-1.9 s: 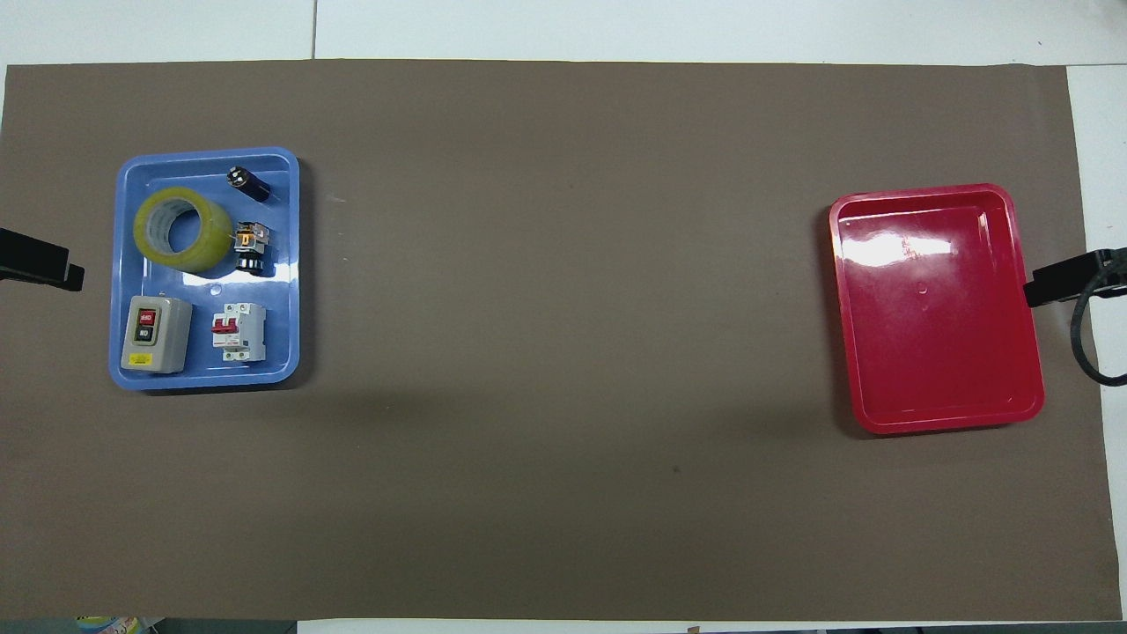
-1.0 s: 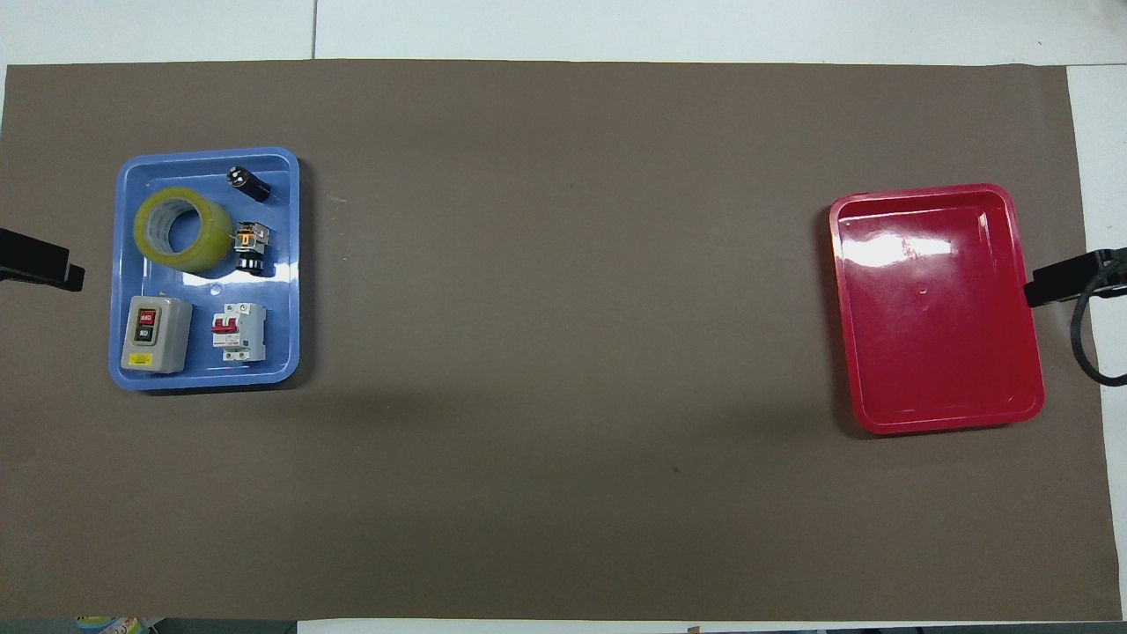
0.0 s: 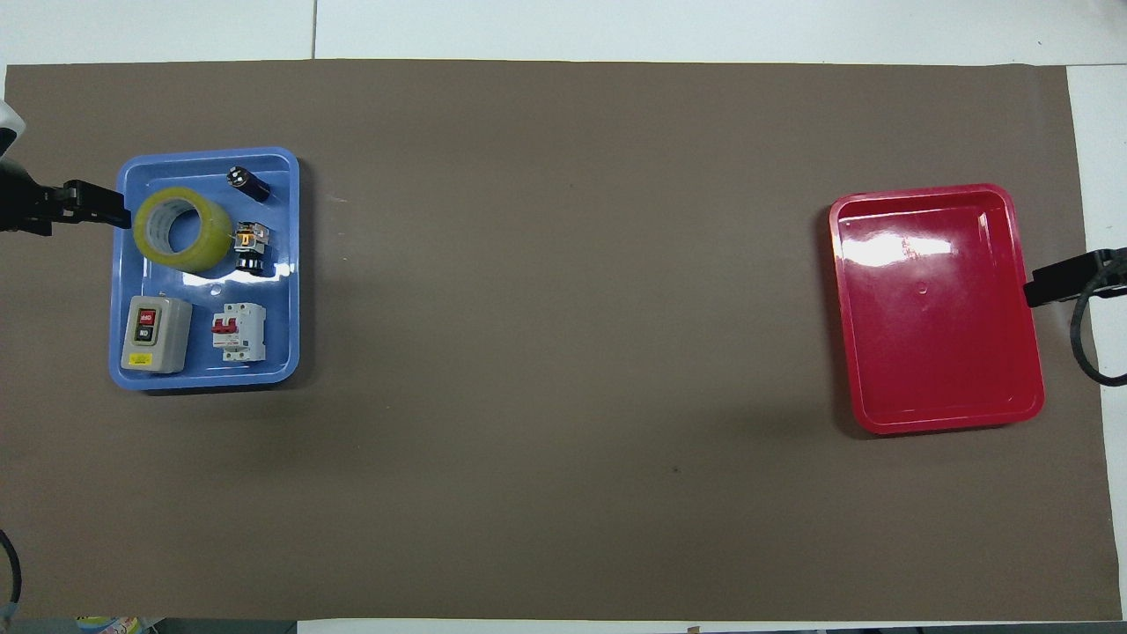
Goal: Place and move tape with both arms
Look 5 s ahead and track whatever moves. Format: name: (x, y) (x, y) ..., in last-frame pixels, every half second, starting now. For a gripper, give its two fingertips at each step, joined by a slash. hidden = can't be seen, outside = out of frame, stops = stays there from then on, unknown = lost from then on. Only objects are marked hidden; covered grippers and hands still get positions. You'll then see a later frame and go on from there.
yellow tape roll: (181, 229) (181, 229) (181, 229) (181, 229) (181, 232) (143, 219) (274, 231) (475, 275) (559, 307) stops
robot's left gripper: (114, 216)/(37, 223) (136, 219)/(69, 236) (165, 231)/(106, 258) (169, 238)/(116, 266) (164, 245)/(141, 258) (105, 228)/(91, 234) (241, 233)/(225, 236) (447, 276)/(432, 280) (537, 308)/(523, 310) (548, 286)/(503, 294) (416, 254)/(342, 271)
robot's right gripper: outside/(1037, 292) outside/(1037, 292) outside/(1037, 292) outside/(1037, 292) outside/(1037, 292) outside/(1037, 292) outside/(1037, 292) outside/(1037, 292) outside/(1037, 292) outside/(1035, 292) (992, 261)/(898, 264)

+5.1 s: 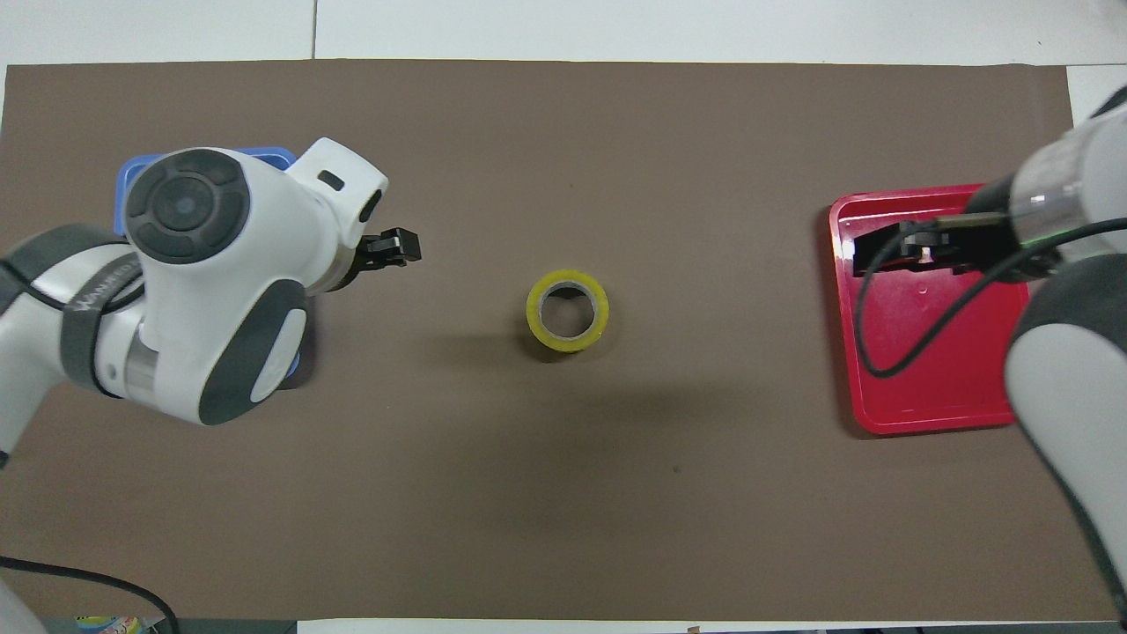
yellow tape roll: (567, 310) (567, 310) (567, 310) (567, 310) (574, 307) (629, 276) (896, 262) (926, 296) (919, 305) stops
robot's left gripper: (397, 252)/(322, 268) (237, 252)/(156, 262) (87, 263)/outside (73, 290)/outside (77, 293)/outside (73, 284)/outside (67, 284)/outside stops
robot's right gripper: (953, 260)/(861, 263) (658, 259)/(589, 262) (634, 264)/(576, 266) (621, 290)/(567, 294) (612, 304)/(586, 305) (672, 269)/(657, 270) (952, 245)/(937, 248) (968, 280)/(954, 284) (967, 284)/(945, 291) (1047, 248)/(980, 274) outside/(1042, 255)

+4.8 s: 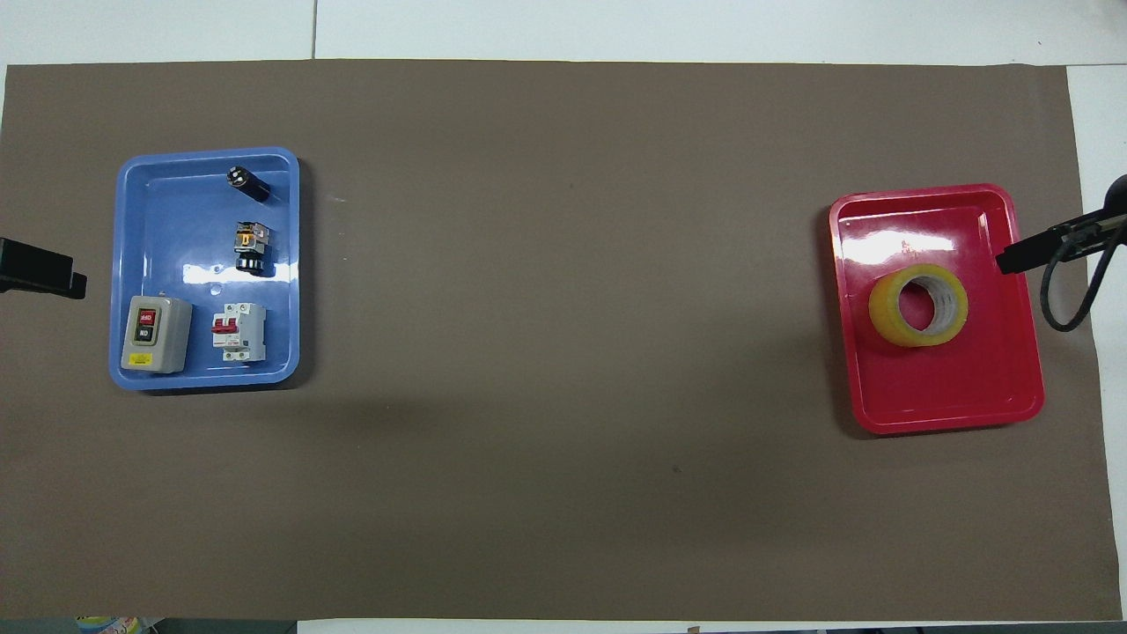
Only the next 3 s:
robot's right gripper: (1090, 234)/(1011, 259) outside/(1066, 286) outside/(1050, 314) outside/(1039, 319) outside/(1049, 314) outside/(1045, 300) (1113, 280)/(1014, 296)

